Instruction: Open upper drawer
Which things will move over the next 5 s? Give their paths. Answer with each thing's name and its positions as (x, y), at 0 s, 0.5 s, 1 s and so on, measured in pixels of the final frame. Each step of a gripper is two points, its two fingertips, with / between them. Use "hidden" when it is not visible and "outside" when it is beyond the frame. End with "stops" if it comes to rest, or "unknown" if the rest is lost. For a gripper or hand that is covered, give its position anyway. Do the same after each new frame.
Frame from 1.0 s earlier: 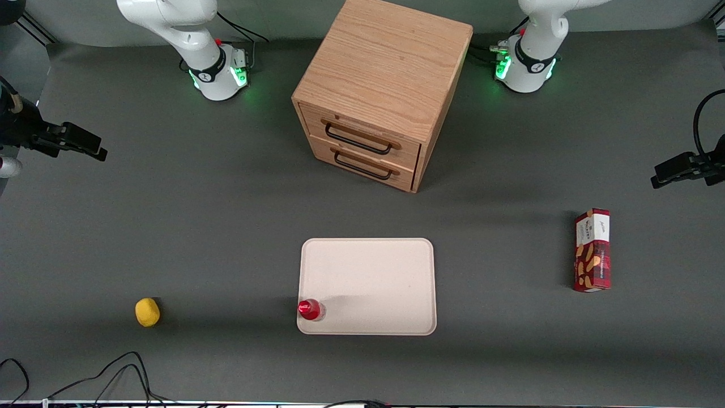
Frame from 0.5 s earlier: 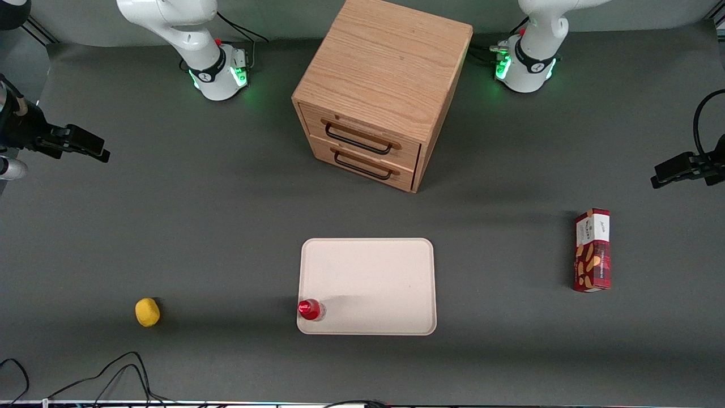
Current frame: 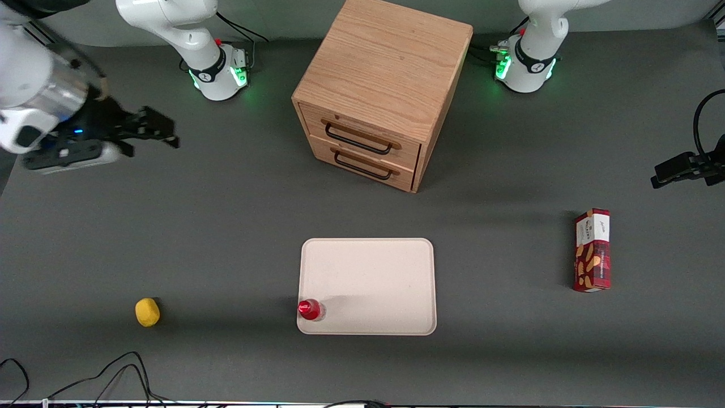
gripper: (135, 153)/(176, 145) (235, 134)/(275, 113) (289, 123)/(324, 95) (296, 131)/(326, 99) (311, 153)/(334, 119) (321, 166)/(339, 131) (335, 170)/(350, 137) (338, 169)/(352, 135) (343, 171)/(356, 138) (347, 177)/(360, 144) (345, 180)/(357, 147)

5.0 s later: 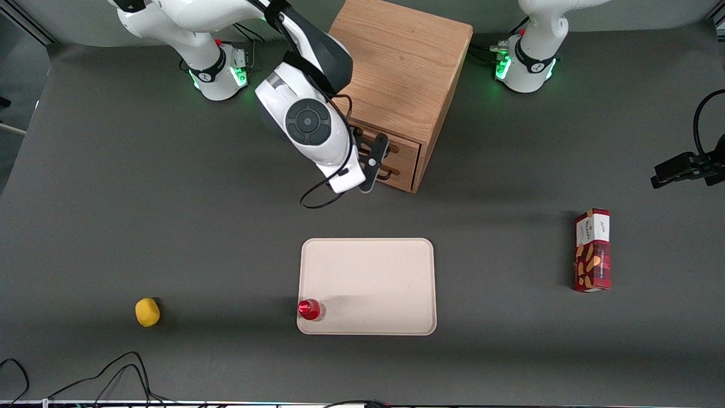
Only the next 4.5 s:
wooden upper drawer with black handle: (379, 97) (369, 121) (363, 132) (358, 143) (352, 158) (346, 169) (341, 180) stops
gripper: (344, 181)/(356, 148) (326, 202)/(339, 169) (318, 217)/(334, 185) (310, 229)/(328, 197) (297, 244)/(316, 212) (290, 256)/(310, 224) (281, 267)/(303, 235) (281, 267)/(303, 235) (271, 264)/(295, 230) (130, 245)/(172, 213)

